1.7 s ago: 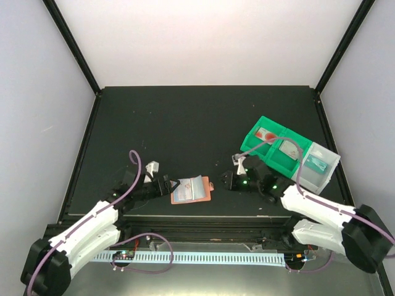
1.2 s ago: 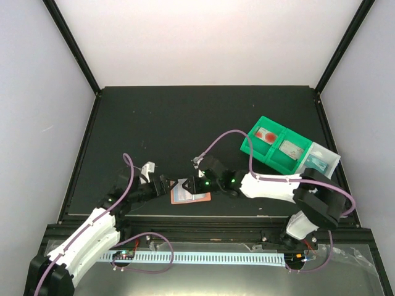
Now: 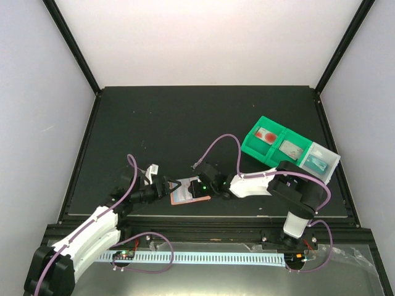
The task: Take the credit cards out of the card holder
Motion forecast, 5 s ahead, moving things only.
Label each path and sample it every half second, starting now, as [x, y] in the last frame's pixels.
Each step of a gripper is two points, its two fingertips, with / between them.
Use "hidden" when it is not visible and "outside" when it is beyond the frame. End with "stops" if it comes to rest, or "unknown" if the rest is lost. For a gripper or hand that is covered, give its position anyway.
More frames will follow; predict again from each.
pale pink card with magnetic stripe: [183, 191] [182, 193] [181, 194] [183, 193] [183, 193] [183, 194] [184, 194] [186, 194] [190, 193] [193, 192] [195, 191]
left gripper: [181, 183]/[180, 186] [181, 181]/[179, 184] [184, 180]/[179, 186] [182, 176]/[178, 182] [181, 178]/[178, 182] [186, 180]/[183, 184] [186, 182]/[185, 185] [187, 184]/[186, 187] [192, 186]/[192, 189] stops
right gripper: [188, 188]/[189, 191] [188, 190]/[188, 193] [188, 192]/[189, 195] [189, 192]/[189, 195] [188, 193]/[189, 196] [188, 193]/[189, 196] [189, 193]/[190, 196] [195, 190]/[196, 193] [201, 190]/[202, 193] [204, 191]/[205, 194] [205, 190]/[205, 193]

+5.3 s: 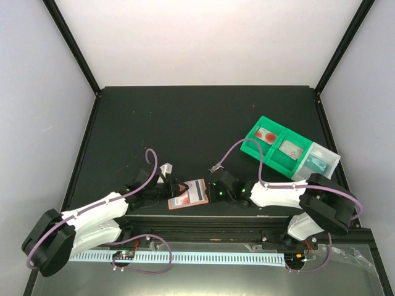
left gripper: [188, 186]/[188, 189] [180, 187]/[180, 190] [178, 186]/[178, 189] [180, 183]/[179, 185] [189, 182]/[188, 184] [192, 185]/[191, 187] [191, 186]/[191, 189] stops
right gripper: [205, 190]/[206, 193] [197, 187]/[198, 190] [201, 192]/[202, 195] stops

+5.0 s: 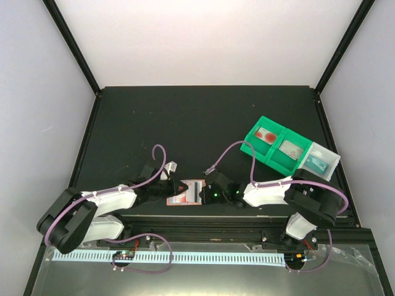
pale pink card with magnetic stripe: [193, 192] [193, 192] [190, 192] [186, 192] [184, 184] [187, 175] [190, 175] [195, 180] [196, 181] [199, 179] [207, 175]
left gripper: [188, 186]/[188, 189] [188, 187]/[187, 189] [185, 187]/[185, 190] [182, 187]/[182, 189] [180, 180]/[179, 182] [182, 173]/[181, 176] [185, 174]/[184, 177] [192, 180]/[190, 183] [195, 183]/[194, 186] [191, 185]/[195, 186] [180, 184]/[193, 184]
right gripper: [199, 193]/[199, 196] [199, 193]/[199, 196] [199, 193]/[199, 196] [199, 193]/[199, 196] [201, 189]/[201, 192] [196, 174]/[198, 179] [201, 168]/[205, 176] [199, 172]/[203, 178] [199, 176]/[202, 180] [202, 177]/[204, 180] [212, 174]/[212, 177]

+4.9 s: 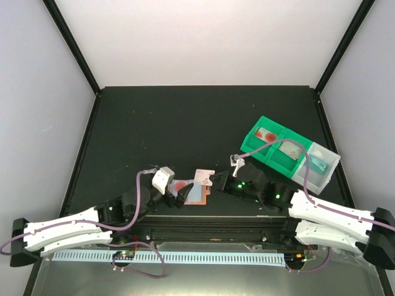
pale pink card with magnetic stripe: [204, 177] [222, 160] [242, 144] [279, 135] [290, 147] [290, 148] [290, 149] [290, 149] [291, 150] [291, 150] hidden
left gripper: [179, 184]/[193, 184] [185, 181]/[191, 182] [189, 178]/[189, 181] [189, 178]/[188, 181] [188, 180]/[187, 183] [188, 179]/[187, 182] [188, 179]/[187, 182] [188, 180]/[187, 182] [187, 181]/[186, 183] [185, 184]/[184, 187] [185, 187]/[184, 190]
right gripper: [209, 176]/[210, 179] [227, 161]/[227, 164] [247, 146]/[247, 149] [282, 137]/[281, 140] [288, 146]/[287, 148] [288, 143]/[287, 146] [289, 140]/[288, 144] [292, 137]/[291, 143] [294, 135]/[292, 142] [280, 137]/[280, 147] [247, 151]/[251, 161]

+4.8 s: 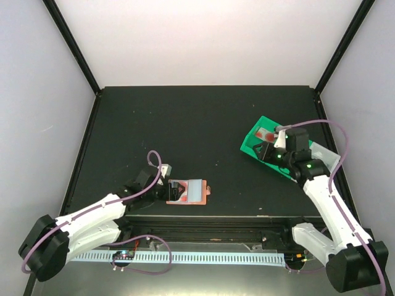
salmon card holder with clear sleeves: [187, 192] [191, 192] [196, 192] [199, 192] stops
white card with red circles: [180, 191] [185, 192] [190, 192] [193, 192] [193, 192] [193, 192] stops
right gripper: [253, 147]/[258, 157] [234, 160]/[237, 167] [214, 173]/[216, 177] [200, 182]/[201, 185] [195, 187]/[196, 190] [193, 189]/[194, 192] [195, 189]/[196, 192] [197, 189]/[198, 192] [201, 189]/[201, 192] stops

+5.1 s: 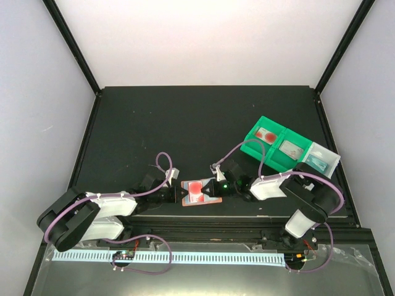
white card with red circles: [196, 192] [205, 188] [212, 186] [205, 195] [204, 196] [202, 188] [197, 174] [195, 168] [198, 176] [203, 195] [202, 202]
left gripper: [188, 191]/[188, 194] [191, 188]/[190, 191] [193, 184]/[193, 186] [196, 192]/[196, 195] [197, 195]/[196, 197] [195, 189]/[195, 192] [191, 178]/[190, 181] [189, 173]/[189, 175] [192, 179]/[191, 181] [195, 195]/[194, 198] [194, 200]/[194, 203]
right gripper: [201, 189]/[201, 192] [209, 185]/[209, 187] [215, 182]/[216, 185] [209, 191]/[210, 194] [209, 191]/[210, 194] [206, 184]/[207, 188] [205, 176]/[205, 179] [202, 173]/[202, 176] [204, 172]/[205, 175] [209, 176]/[211, 180] [200, 186]/[202, 189]

